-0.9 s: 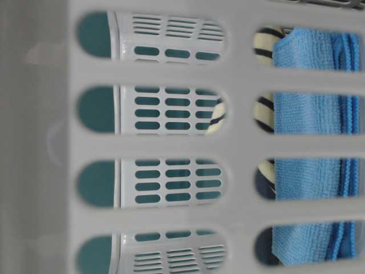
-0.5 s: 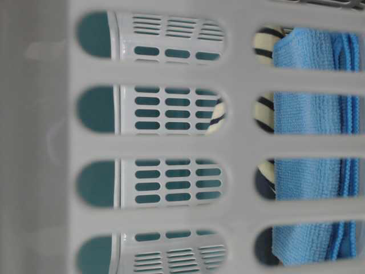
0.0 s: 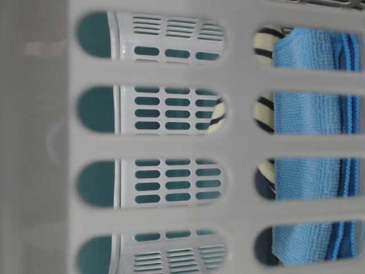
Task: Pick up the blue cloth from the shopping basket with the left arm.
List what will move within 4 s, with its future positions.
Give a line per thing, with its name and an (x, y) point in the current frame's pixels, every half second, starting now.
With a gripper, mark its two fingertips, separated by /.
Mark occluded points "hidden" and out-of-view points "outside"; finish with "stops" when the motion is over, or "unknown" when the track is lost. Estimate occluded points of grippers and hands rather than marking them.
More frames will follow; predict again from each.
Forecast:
blue cloth: (315, 146) (315, 146) (317, 146) (294, 146) (230, 146) hidden hidden hidden hidden
gripper: outside (125, 196)/(117, 220) (262, 175)/(255, 175) (320, 160)/(314, 145) (253, 153)/(250, 139) outside outside outside outside

